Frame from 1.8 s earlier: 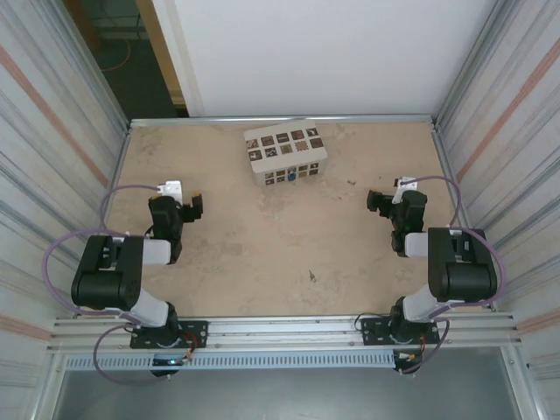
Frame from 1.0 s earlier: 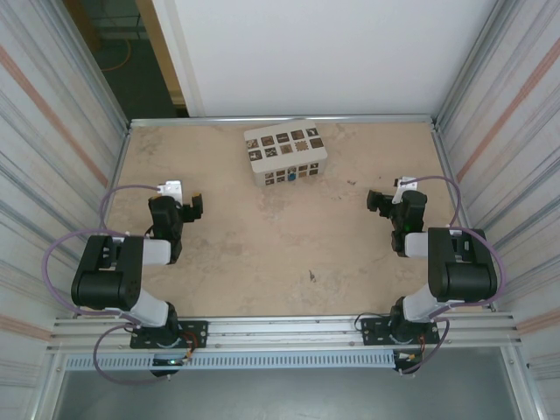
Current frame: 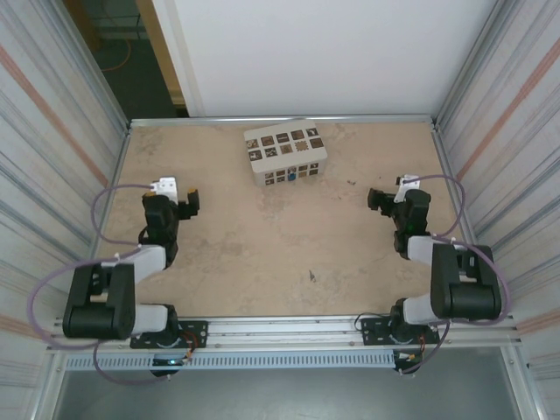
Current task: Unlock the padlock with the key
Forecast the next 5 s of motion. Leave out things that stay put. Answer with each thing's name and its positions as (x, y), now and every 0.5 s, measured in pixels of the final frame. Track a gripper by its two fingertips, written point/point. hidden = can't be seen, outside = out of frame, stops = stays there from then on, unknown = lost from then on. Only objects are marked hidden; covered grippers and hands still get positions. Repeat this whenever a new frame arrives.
white box with picture tiles: (285, 152) (285, 152) (285, 152) (285, 152) (285, 154) (279, 169) (277, 181) stops
small blue padlock: (291, 177) (291, 177) (291, 177) (291, 177) (291, 178) (282, 195) (270, 208) stops
robot's left gripper: (159, 192)/(190, 190) (154, 179)/(185, 172) (211, 171)/(236, 165) (240, 164)/(261, 156) (253, 166)/(273, 158) (246, 177)/(267, 169) (241, 180)/(263, 173) (232, 175)/(255, 166) (217, 191)/(241, 184) (209, 232)/(232, 224) (205, 237)/(229, 228)
robot's right gripper: (376, 189)/(405, 191) (375, 174)/(402, 181) (321, 157)/(344, 163) (308, 147)/(330, 154) (304, 150)/(324, 155) (297, 173)/(318, 176) (286, 203)/(310, 202) (295, 201)/(321, 202) (314, 224)/(335, 224) (313, 271)/(330, 267) (305, 278)/(317, 274)

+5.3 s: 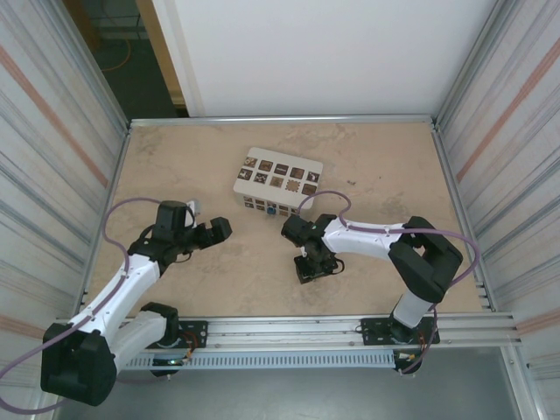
small metal key: hidden hidden hidden hidden hidden (299, 245) (287, 218) (281, 210) (281, 209) (279, 207) (267, 196)
robot's left gripper: (204, 237)/(229, 228) (204, 238)/(229, 229) (204, 238)/(229, 230) (205, 238)/(229, 229) (205, 232)/(229, 223) (215, 216)/(232, 206) (251, 199)/(261, 196) (272, 203)/(280, 202) (278, 203)/(282, 203) (280, 201)/(280, 201) (265, 188)/(266, 188)
robot's right gripper: (306, 279)/(317, 275) (308, 279)/(317, 276) (311, 278)/(316, 276) (311, 278)/(314, 277) (313, 275)/(314, 275) (304, 244)/(304, 244) (289, 215)/(289, 215) (284, 212)/(285, 212) (284, 212)/(285, 212) (284, 212)/(285, 212) (292, 196)/(299, 194)

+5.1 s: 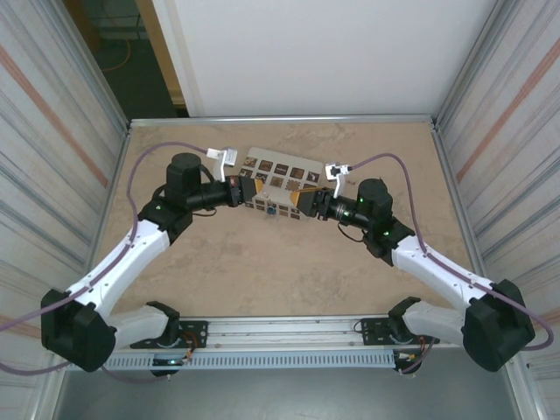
small blue padlock: (271, 210) (271, 210) (271, 210) (271, 210) (271, 210) (271, 210) (271, 210) (270, 210) (267, 209) (265, 205) (264, 200)
small metal key: (265, 194) (264, 195) (264, 195) (265, 196) (275, 193) (290, 188) (295, 187) (286, 189) (280, 191) (285, 186) (293, 179)
robot's left gripper: (262, 186)/(263, 186) (262, 187)/(262, 187) (262, 186)/(262, 186) (262, 186)/(262, 186) (236, 183)/(250, 187) (228, 214)/(247, 216) (233, 220)/(251, 218) (236, 222)/(254, 221) (241, 212)/(252, 210) (247, 197)/(254, 196) (245, 196)/(253, 194)
robot's right gripper: (292, 195)/(298, 192) (268, 199)/(273, 196) (265, 200)/(268, 197) (268, 200)/(268, 200) (281, 192)/(281, 192) (296, 187)/(296, 187) (297, 189)/(298, 189) (290, 193)/(290, 193) (282, 195)/(282, 195) (282, 188)/(282, 189) (296, 181)/(296, 181)

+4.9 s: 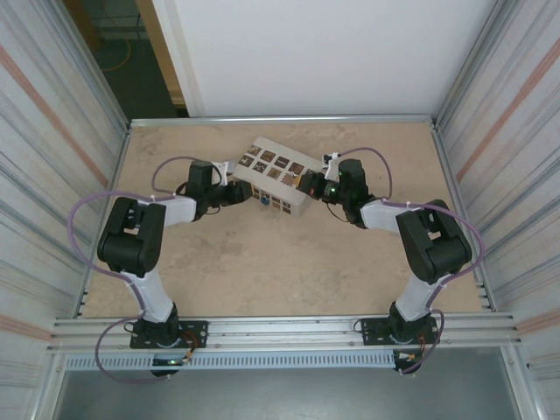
white box with picture tiles: (277, 176) (277, 176) (277, 176) (278, 175) (279, 175) (281, 176) (282, 178) (285, 180) (287, 184) stops
small metal key: (293, 178) (292, 182) (292, 183) (292, 183) (292, 183) (295, 183) (298, 184) (300, 195) (299, 224) stops
robot's left gripper: (246, 192)/(254, 190) (250, 205)/(261, 206) (256, 200)/(267, 204) (259, 198)/(269, 202) (267, 200)/(275, 204) (268, 200)/(273, 201) (270, 202)/(274, 203) (275, 210)/(279, 210) (278, 213)/(283, 212) (283, 215)/(288, 213) (283, 216)/(288, 214)
robot's right gripper: (296, 181)/(296, 181) (295, 186)/(295, 186) (295, 187)/(295, 187) (295, 187)/(295, 187) (295, 187)/(295, 187) (294, 188)/(294, 188) (296, 187)/(296, 187) (303, 198)/(303, 198) (301, 233)/(301, 233) (297, 230)/(297, 230) (297, 228)/(297, 227)

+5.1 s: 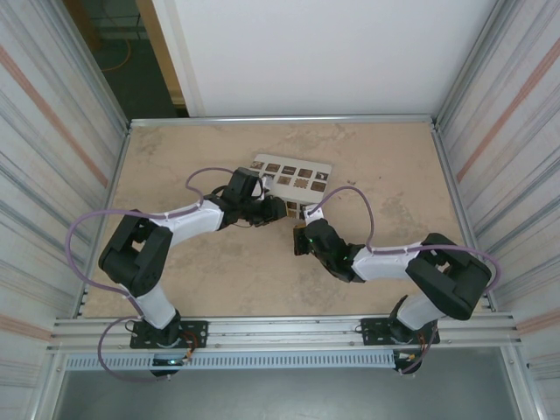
white box with picture tiles: (290, 186) (290, 186) (290, 186) (288, 186) (286, 185) (283, 185) (282, 186) (283, 189) (281, 191) stops
small metal key: (295, 223) (292, 219) (291, 218) (289, 216) (287, 214) (285, 213) (288, 215) (291, 224) (286, 227) (282, 229) (280, 231)
robot's left gripper: (283, 216)/(288, 214) (283, 216)/(288, 214) (283, 217)/(288, 215) (283, 215)/(288, 213) (283, 214)/(288, 211) (281, 213)/(286, 211) (280, 218)/(287, 214) (271, 216)/(280, 211) (252, 229)/(261, 223) (255, 231)/(261, 223) (258, 230)/(263, 223)
robot's right gripper: (296, 228)/(297, 228) (294, 223)/(295, 223) (294, 222)/(294, 222) (291, 220)/(292, 220) (288, 216)/(289, 216) (287, 215)/(287, 215) (289, 218)/(289, 218) (292, 228)/(292, 228) (288, 231)/(288, 231) (284, 234)/(284, 234) (282, 234)/(282, 234)

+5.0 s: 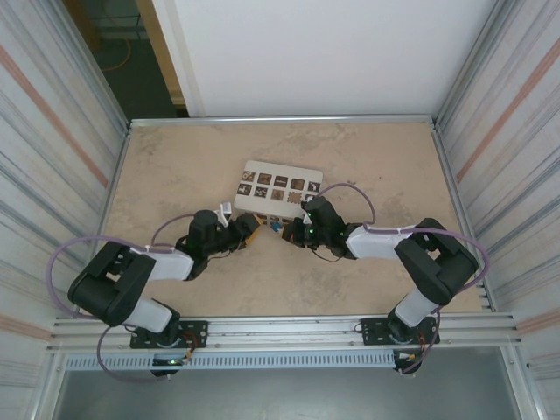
robot's left gripper: (258, 230)/(263, 223) (267, 235)/(271, 228) (272, 232)/(275, 225) (276, 227)/(278, 223) (278, 223)/(279, 221) (271, 224)/(272, 222) (269, 224)/(270, 223) (267, 231)/(268, 229) stops
robot's right gripper: (282, 234)/(282, 234) (282, 234)/(282, 234) (282, 234)/(282, 234) (282, 233)/(282, 233) (282, 231)/(284, 232) (291, 221)/(301, 223) (285, 244)/(298, 229) (281, 251)/(289, 233) (274, 247)/(279, 236) (272, 242)/(275, 234) (272, 240)/(275, 234)

